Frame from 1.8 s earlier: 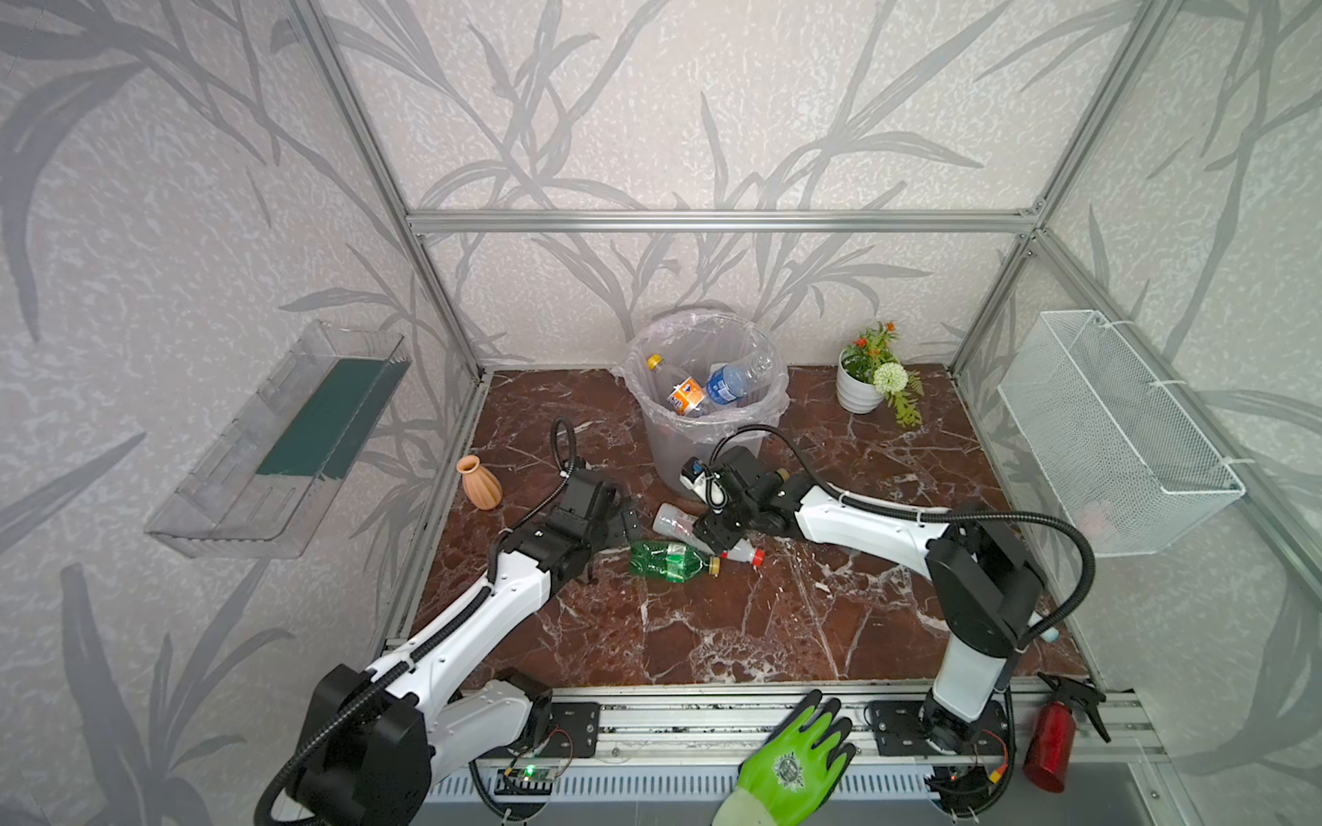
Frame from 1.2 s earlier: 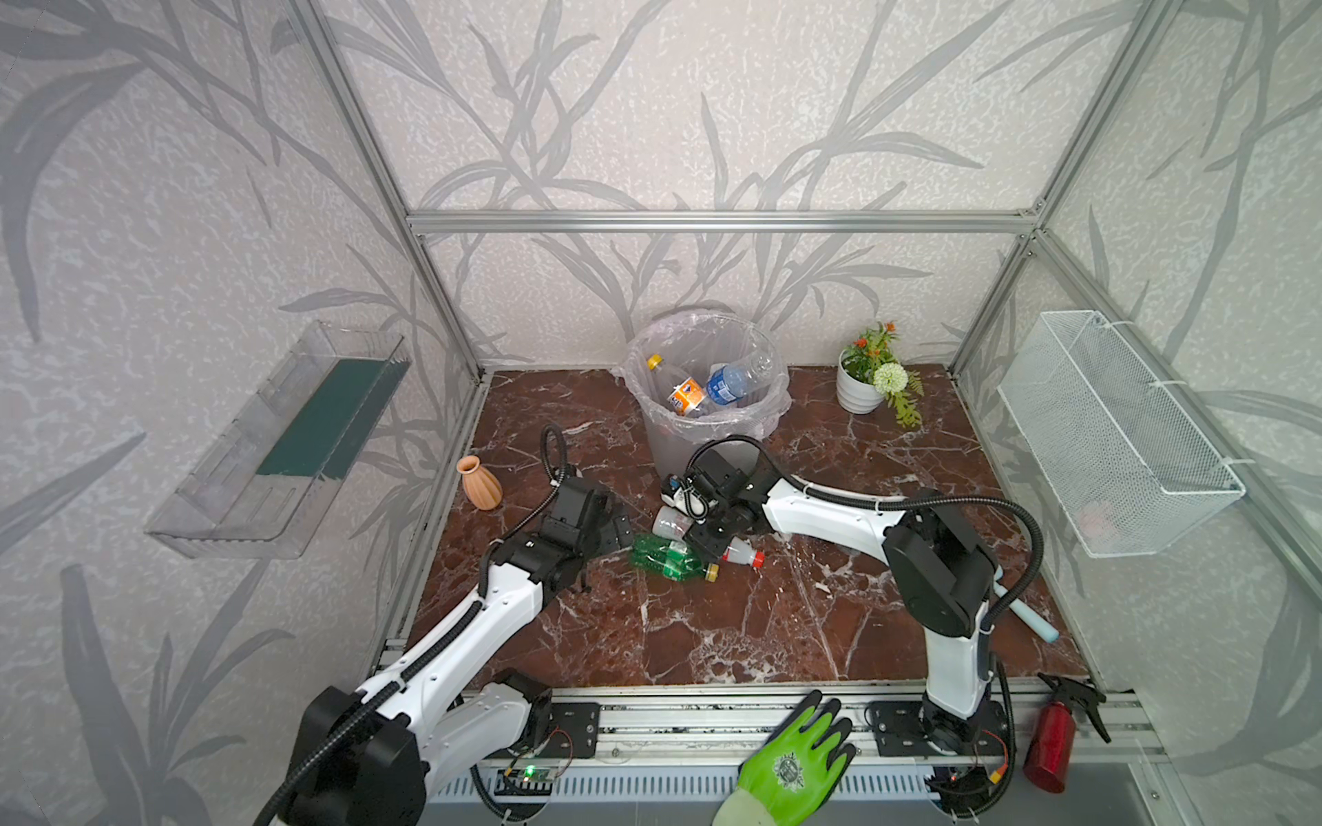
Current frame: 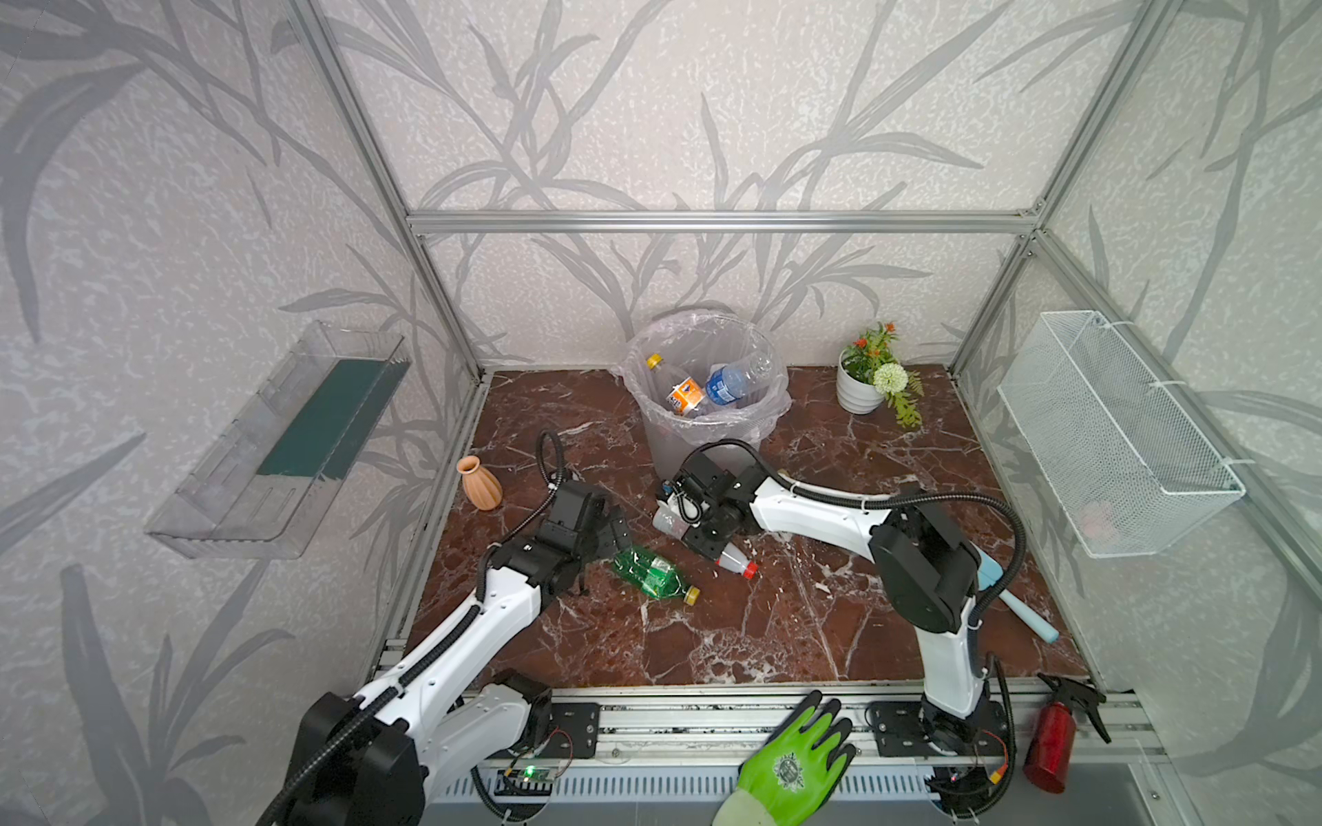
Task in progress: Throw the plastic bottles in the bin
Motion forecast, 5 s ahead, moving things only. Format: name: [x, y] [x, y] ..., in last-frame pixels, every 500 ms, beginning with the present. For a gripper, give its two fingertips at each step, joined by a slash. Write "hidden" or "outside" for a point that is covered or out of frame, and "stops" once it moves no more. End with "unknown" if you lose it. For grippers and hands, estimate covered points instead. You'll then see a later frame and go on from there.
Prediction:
white bottle with red cap: [700, 539] [713, 549] [757, 489] [839, 359] [740, 338] [708, 409] stops
green bottle with yellow cap: [653, 574] [653, 574] [653, 574] [653, 574] [653, 574] [653, 574] [653, 574] [653, 574] [653, 573] [655, 568] [669, 546]
left gripper: [630, 547]/[622, 516] [630, 547]/[622, 516] [630, 547]/[622, 516] [630, 547]/[622, 516] [626, 550]/[623, 520] [620, 558]/[626, 528] [623, 569]/[635, 538] [626, 580]/[644, 547] [631, 587]/[653, 552] [634, 580]/[657, 547] [628, 533]/[639, 502]
right gripper: [692, 549]/[711, 531] [708, 564]/[725, 543] [749, 509]/[775, 494] [814, 382]/[859, 380] [749, 346]/[772, 317] [774, 405]/[761, 351] [804, 448]/[797, 401] [834, 491]/[833, 451] [856, 522]/[860, 488] stops

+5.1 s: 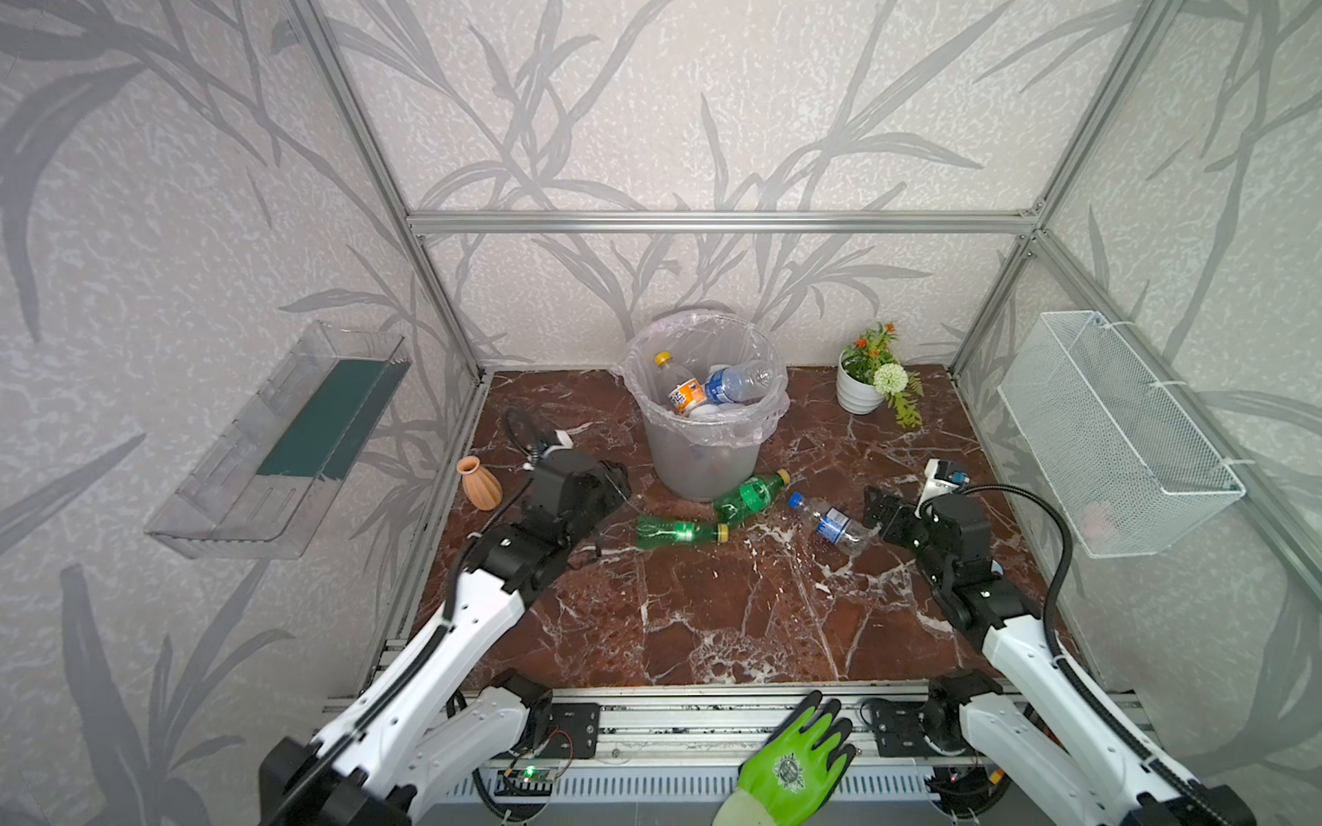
green bottle with yellow cap: [678, 533] [667, 570] [655, 595] [655, 611] [655, 611] [655, 611] [657, 615] [627, 495] [607, 348] [714, 364] [687, 383]
left gripper: [622, 502]/[624, 471] [620, 475]/[609, 440] [640, 545]/[634, 508] [651, 570]/[644, 529] [688, 611]/[661, 589] [682, 628]/[655, 599] [678, 628]/[651, 605] [651, 503]/[613, 494] [636, 359]/[595, 360] [718, 410]/[719, 370] [677, 425]/[676, 380]
right gripper: [866, 522]/[867, 487] [857, 529]/[861, 494] [845, 535]/[845, 500] [847, 535]/[847, 498] [847, 537]/[847, 502] [845, 539]/[845, 504] [845, 539]/[845, 504] [845, 535]/[844, 499] stops

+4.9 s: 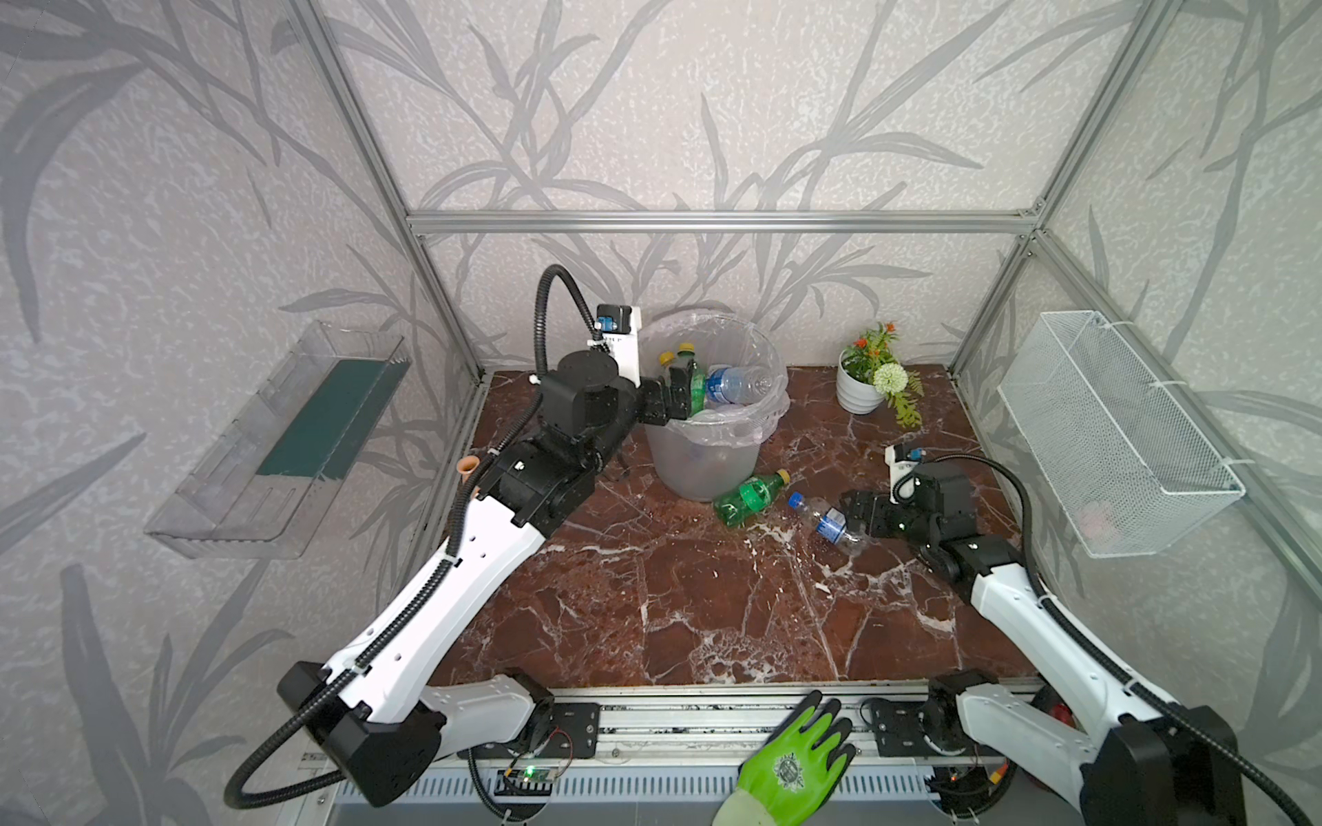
clear bottle with blue cap: [832, 525] [832, 525] [824, 525] [844, 464] [827, 361] [709, 359] stops
green bottle with yellow cap: [750, 498] [750, 498] [750, 498] [750, 498] [750, 498] [750, 498] [750, 498] [750, 498] [752, 503] [781, 522] [847, 425]
left gripper: [688, 415]/[688, 370] [636, 462]/[627, 420] [601, 498]/[582, 463] [603, 506]/[587, 469] [609, 515]/[595, 477] stops
right gripper: [845, 531]/[843, 491] [819, 531]/[831, 505] [810, 535]/[828, 512] [827, 477]/[853, 462] [817, 380]/[840, 372] [768, 404]/[758, 365] [801, 445]/[792, 407] [779, 492]/[764, 465] [764, 511]/[750, 482] [795, 522]/[777, 498] [863, 442]/[851, 407]

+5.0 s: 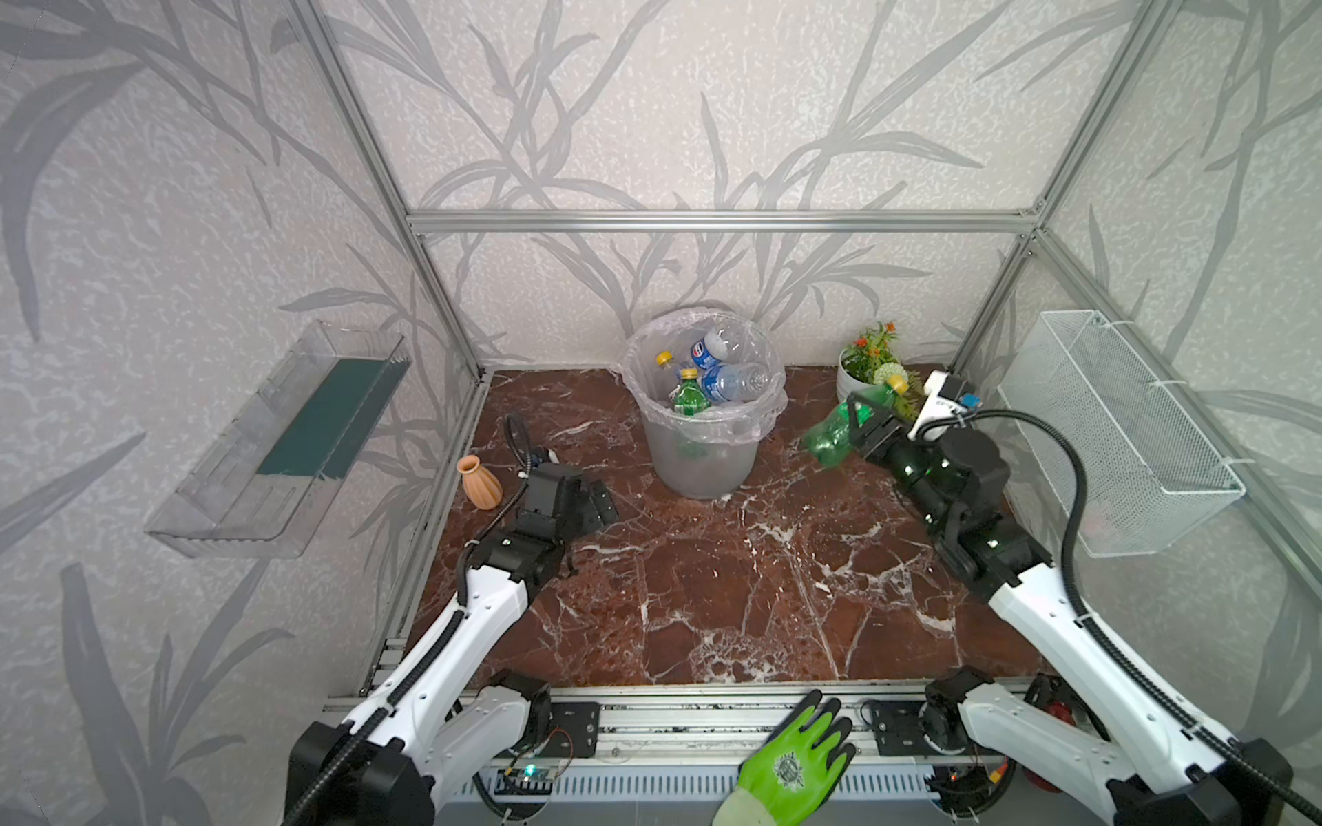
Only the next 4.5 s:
green bottle with yellow cap: [847, 425] [737, 328] [700, 384] stops
left gripper: [616, 518]/[603, 481] [618, 518]/[603, 481] [614, 520]/[602, 480] [608, 518]/[598, 478] [590, 506]/[594, 474] [588, 509]/[594, 478] [587, 510]/[593, 481] [571, 515]/[565, 485] [579, 513]/[574, 483] [580, 512]/[576, 483]
right gripper: [863, 442]/[851, 407] [750, 337]/[731, 295] [783, 410]/[775, 368] [834, 501]/[830, 467] [839, 521]/[837, 491] stops

